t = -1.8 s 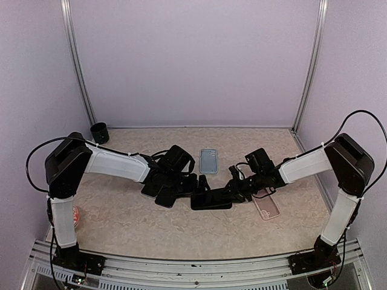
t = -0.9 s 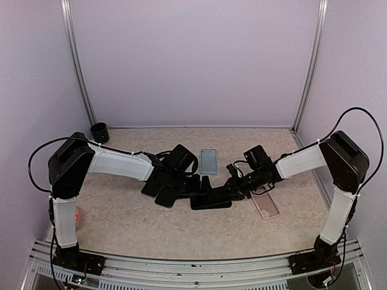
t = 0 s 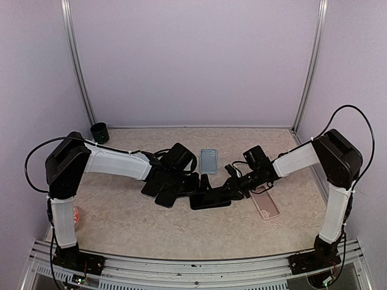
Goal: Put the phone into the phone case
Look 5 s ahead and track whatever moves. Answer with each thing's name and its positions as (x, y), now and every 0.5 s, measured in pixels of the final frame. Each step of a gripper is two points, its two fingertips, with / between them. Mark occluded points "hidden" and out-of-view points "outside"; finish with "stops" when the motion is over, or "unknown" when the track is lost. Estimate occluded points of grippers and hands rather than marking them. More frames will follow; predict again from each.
robot's left gripper: (190, 194)/(211, 191) (194, 188)/(215, 184) (199, 197)/(220, 195) stops
robot's right gripper: (218, 196)/(221, 198) (217, 196)/(221, 198) (216, 195)/(220, 197) (216, 194)/(222, 196) (219, 194)/(226, 196) (219, 194)/(226, 196) (219, 194)/(226, 196) (221, 193)/(229, 195) (228, 191)/(235, 193) (232, 194)/(238, 196) (229, 188)/(230, 189)

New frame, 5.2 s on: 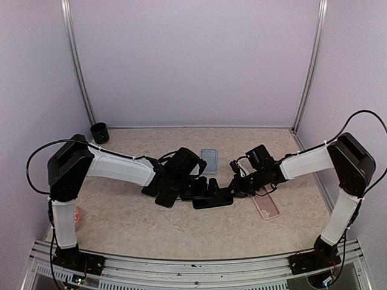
black phone in black case: (212, 198) (212, 198) (212, 198) (212, 198) (212, 198) (212, 198) (212, 198) (212, 198) (210, 198) (206, 200) (203, 203)
robot's left gripper: (200, 197)/(221, 195) (201, 197)/(222, 195) (207, 201)/(228, 201) (211, 201)/(231, 202) (211, 199)/(230, 199) (210, 197)/(229, 197) (206, 196)/(226, 197) (204, 195)/(224, 196) (199, 194)/(220, 196) (187, 194)/(210, 197) (186, 194)/(208, 197)
robot's right gripper: (225, 195)/(226, 195) (222, 194)/(222, 194) (220, 195)/(220, 195) (220, 195)/(220, 195) (227, 193)/(227, 193) (238, 196)/(242, 197) (231, 195)/(235, 196) (232, 194)/(233, 195) (231, 195)/(233, 196) (223, 200)/(225, 201) (219, 210)/(222, 211)

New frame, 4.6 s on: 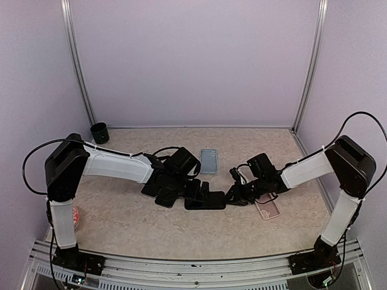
robot's left gripper: (187, 194)/(209, 197) (186, 194)/(208, 197) (195, 193)/(217, 197) (191, 196)/(214, 201) (173, 194)/(196, 199) (174, 196)/(197, 200) (178, 199)/(199, 204) (181, 202)/(201, 205) stops
robot's right gripper: (222, 201)/(224, 202) (220, 208)/(223, 209) (229, 200)/(233, 201) (225, 206)/(227, 206) (219, 203)/(220, 203) (220, 200)/(221, 200) (222, 202)/(223, 202) (222, 206)/(223, 206) stops

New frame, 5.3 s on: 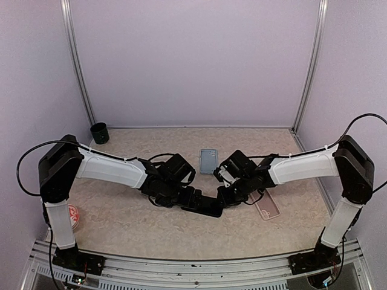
robot's left gripper: (182, 202)/(202, 205) (183, 202)/(203, 205) (183, 201)/(203, 204) (183, 201)/(202, 204) (183, 201)/(202, 204) (183, 201)/(202, 204) (183, 201)/(202, 204) (182, 201)/(201, 203) (181, 200)/(200, 202) (182, 200)/(202, 203) (174, 190)/(195, 190)
robot's right gripper: (216, 205)/(220, 204) (221, 206)/(225, 206) (223, 205)/(228, 205) (223, 202)/(224, 202) (226, 204)/(226, 204) (226, 196)/(229, 197) (222, 202)/(227, 203) (222, 203)/(222, 203) (220, 208)/(220, 208) (218, 193)/(220, 194) (217, 196)/(228, 194)

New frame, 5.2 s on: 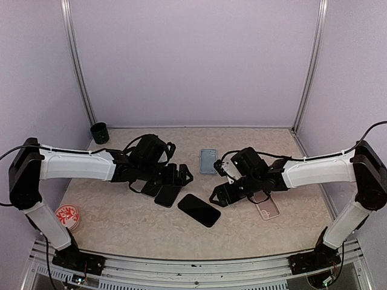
black phone in black case: (199, 210) (199, 210) (199, 210) (199, 210) (199, 210) (204, 207) (213, 199) (227, 173) (246, 158) (248, 158) (249, 159)
robot's left gripper: (171, 180)/(192, 179) (161, 176)/(183, 173) (158, 174)/(180, 171) (158, 174)/(179, 171) (157, 174)/(178, 170) (156, 175)/(178, 171) (155, 177)/(176, 173) (153, 180)/(175, 176) stops
robot's right gripper: (210, 200)/(224, 195) (194, 214)/(212, 200) (193, 218)/(210, 203) (192, 218)/(207, 205) (193, 217)/(207, 204) (194, 217)/(207, 204) (203, 209)/(217, 198) (221, 173)/(238, 167) (239, 159)/(255, 157) (241, 155)/(256, 154) (242, 159)/(258, 158)

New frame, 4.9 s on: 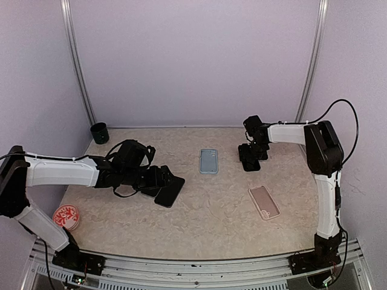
pink phone case: (264, 202) (264, 202) (264, 202) (264, 202) (262, 203) (255, 205) (248, 207) (230, 209) (213, 210) stops
robot's left gripper: (153, 182)/(174, 179) (154, 183)/(175, 179) (155, 185)/(176, 181) (156, 186)/(177, 183) (157, 186)/(177, 183) (157, 187)/(177, 183) (157, 187)/(177, 183) (157, 187)/(177, 183) (158, 187)/(179, 183) (163, 188)/(183, 185) (162, 187)/(183, 185)
robot's right gripper: (242, 158)/(258, 158) (241, 158)/(260, 158) (248, 152)/(268, 152) (260, 177)/(275, 179) (257, 185)/(274, 187) (256, 197)/(274, 200) (242, 205)/(260, 208) (219, 213)/(237, 214) (207, 215)/(227, 213) (215, 187)/(231, 180) (213, 188)/(224, 181)

